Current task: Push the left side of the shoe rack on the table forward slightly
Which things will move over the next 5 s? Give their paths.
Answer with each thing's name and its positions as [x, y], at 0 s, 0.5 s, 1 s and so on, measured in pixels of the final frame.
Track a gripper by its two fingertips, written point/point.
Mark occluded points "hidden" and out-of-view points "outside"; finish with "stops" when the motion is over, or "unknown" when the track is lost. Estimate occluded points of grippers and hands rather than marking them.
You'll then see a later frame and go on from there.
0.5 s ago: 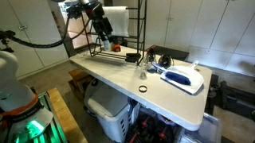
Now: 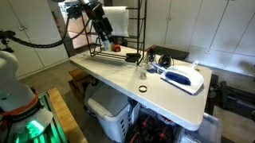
gripper: [112, 42]/[105, 41] [107, 37]/[99, 37] [82, 28]/[73, 27] [72, 24]/[62, 23] [75, 22]/[65, 21] [81, 28]/[73, 26] [84, 29]/[76, 28] [84, 30]/[78, 29] [85, 29]/[84, 29] stops

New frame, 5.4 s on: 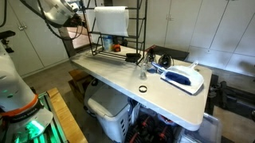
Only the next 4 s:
gripper: [87, 28]/[87, 28] [89, 27]/[89, 27] [90, 26]/[90, 26] [89, 28]/[89, 28] [81, 34]/[81, 34] [76, 37]/[75, 37] [78, 28]/[71, 28] [88, 19]/[77, 19] [95, 27]/[82, 25]

